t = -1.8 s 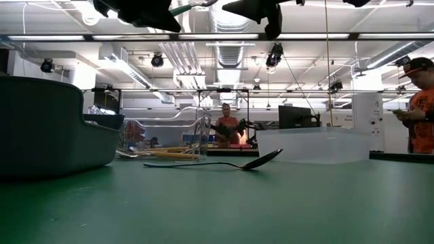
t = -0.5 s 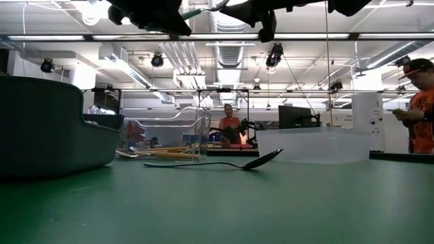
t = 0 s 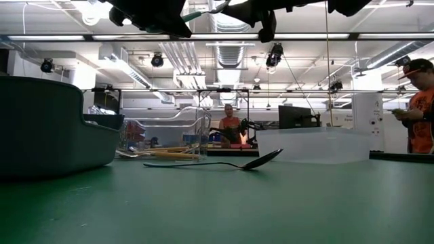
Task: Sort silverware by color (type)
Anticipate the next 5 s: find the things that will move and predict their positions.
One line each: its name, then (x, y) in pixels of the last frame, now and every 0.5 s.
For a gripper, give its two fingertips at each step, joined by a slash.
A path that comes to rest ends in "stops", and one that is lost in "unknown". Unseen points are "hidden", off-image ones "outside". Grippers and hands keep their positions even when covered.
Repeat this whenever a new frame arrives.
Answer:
green-handled spoon: (193, 16) (189, 18) (184, 33) (199, 53) (199, 55) (199, 57) (199, 58) (198, 58) (178, 48) (142, 54) (102, 65)
robot's left gripper: (186, 34)/(189, 34) (185, 35)/(188, 35) (186, 34)/(194, 34) (179, 29)/(191, 27) (202, 31)/(213, 28) (211, 42)/(221, 41) (215, 45)/(216, 45) (216, 45)/(217, 45) (200, 43)/(201, 42) (142, 32)/(143, 31) (95, 62)/(96, 61)
robot's right gripper: (214, 1)/(219, 11) (216, 5)/(217, 6) (216, 7)/(216, 7) (221, 22)/(221, 22) (221, 26)/(221, 26) (221, 26)/(221, 26) (221, 26)/(221, 26) (219, 24)/(222, 27) (219, 14)/(227, 25) (220, 18)/(229, 28) (220, 25)/(229, 34)

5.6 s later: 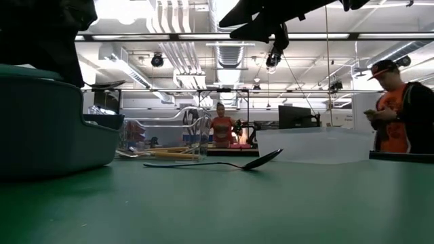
green-handled spoon: (54, 77) (56, 91) (61, 110) (63, 118) (64, 124) hidden hidden hidden hidden hidden hidden
robot's left gripper: (78, 92)/(79, 91) (87, 104)/(88, 103) (77, 120)/(79, 119) (67, 126)/(69, 126) (67, 136)/(69, 135) (66, 142)/(68, 141) (64, 132)/(70, 131) (113, 45)/(113, 43) (122, 21)/(121, 19) (137, 22)/(137, 22) (139, 28)/(139, 29)
robot's right gripper: (220, 27)/(229, 36) (221, 32)/(230, 40) (221, 33)/(230, 41) (221, 33)/(230, 41) (221, 33)/(230, 41) (221, 33)/(230, 41) (221, 34)/(230, 43) (217, 41)/(224, 52) (211, 64)/(219, 74) (229, 100)/(234, 105) (214, 139)/(216, 138)

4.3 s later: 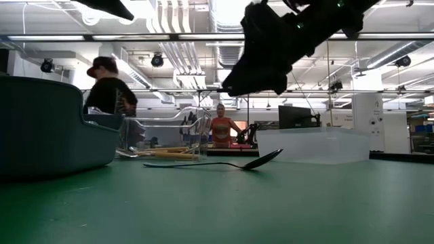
dark metal spoon: (218, 163) (218, 163) (218, 163) (217, 163) (216, 159) (221, 139) (247, 108) (277, 102) (299, 98) (315, 118) (317, 135)
robot's left gripper: (132, 19)/(131, 18) (140, 27)/(141, 28) stops
robot's right gripper: (221, 86)/(227, 94) (222, 125)/(225, 124) (215, 161)/(216, 157) (220, 169)/(220, 167) (219, 168)/(219, 168) (224, 147)/(224, 147) (250, 108)/(250, 108) (283, 103)/(282, 103) (301, 96)/(301, 96) (321, 118)/(321, 118) (316, 134)/(315, 134)

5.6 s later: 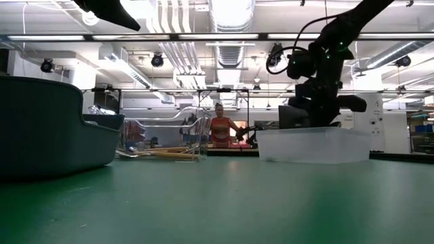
dark metal spoon: (316, 139) (316, 139) (316, 144) (316, 144) (316, 144) (316, 148) stops
robot's right gripper: (316, 137)/(315, 137) (316, 137)/(316, 137) (319, 146)/(318, 145) (319, 147)/(319, 147) (320, 147)/(317, 147) (319, 146)/(316, 146) (297, 130)/(298, 130) (334, 134)/(334, 134) (342, 143)/(343, 143) (336, 149)/(337, 148) (337, 147)/(338, 147)

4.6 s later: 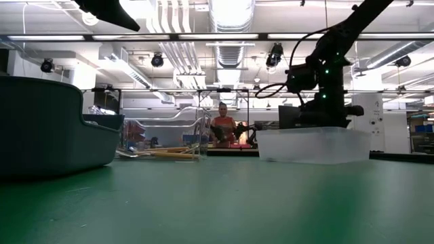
robot's right gripper: (334, 148)/(335, 148) (340, 148)/(341, 148) (335, 150)/(335, 150) (336, 149)/(337, 149) (331, 155)/(332, 155) (330, 152)/(330, 152) (316, 147)/(316, 147) (324, 152)/(325, 152) (330, 152)/(330, 152) (319, 148)/(319, 148) (314, 155)/(315, 154)

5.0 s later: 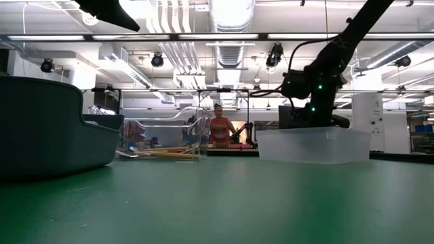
robot's left gripper: (137, 28)/(139, 29) (137, 28)/(139, 29) (137, 28)/(139, 29) (137, 28)/(139, 29) (137, 27)/(139, 29) (138, 27)/(139, 28) (139, 28)/(141, 29) (140, 30)/(142, 31) (140, 29)/(142, 31) (143, 36)/(144, 38) (159, 64)/(159, 64)
robot's right gripper: (314, 155)/(315, 154) (314, 153)/(314, 153) (309, 154)/(309, 154) (304, 158)/(305, 158) (324, 155)/(324, 155) (300, 156)/(300, 156) (286, 139)/(286, 139) (309, 155)/(309, 155) (311, 149)/(311, 149) (299, 124)/(299, 124) (284, 102)/(284, 102)

